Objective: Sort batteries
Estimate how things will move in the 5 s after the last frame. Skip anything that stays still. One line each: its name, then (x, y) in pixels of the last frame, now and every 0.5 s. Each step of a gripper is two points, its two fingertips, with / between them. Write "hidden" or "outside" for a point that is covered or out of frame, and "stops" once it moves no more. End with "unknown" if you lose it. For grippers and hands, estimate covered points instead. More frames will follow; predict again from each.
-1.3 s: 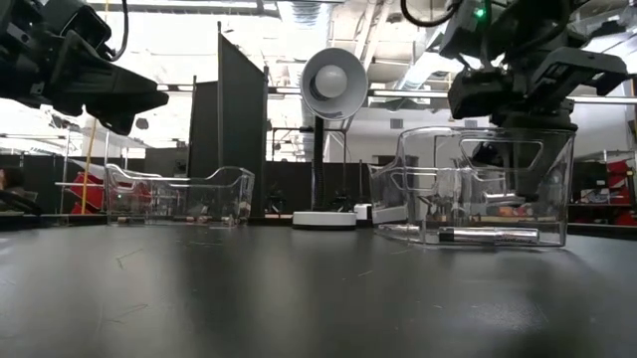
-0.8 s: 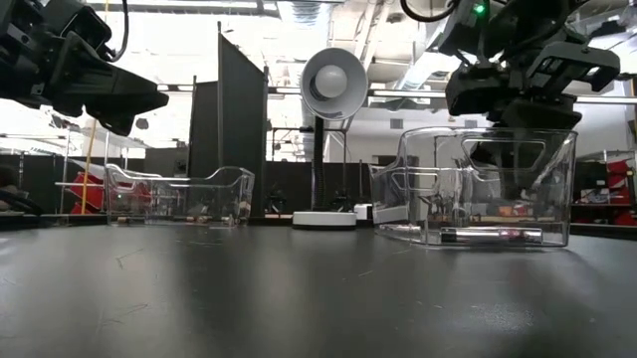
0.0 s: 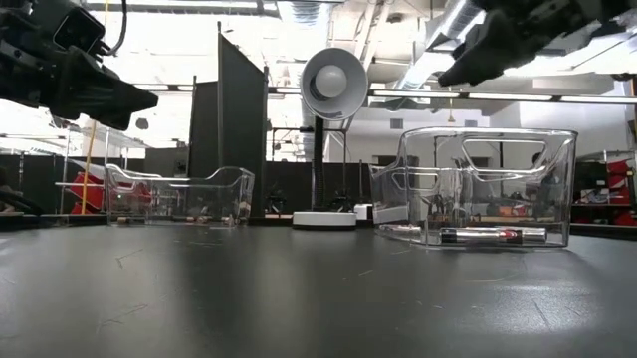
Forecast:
left gripper: (158, 97)/(154, 103) (141, 82)/(136, 88) (142, 80)/(137, 86) (153, 85)/(148, 90) (160, 94)/(156, 99) (164, 101)/(160, 106) (165, 109)/(161, 114) stops
right gripper: (438, 81)/(444, 85) (467, 71)/(471, 75) (494, 82)/(498, 87) (512, 91)/(516, 96) (515, 92)/(519, 97) stops

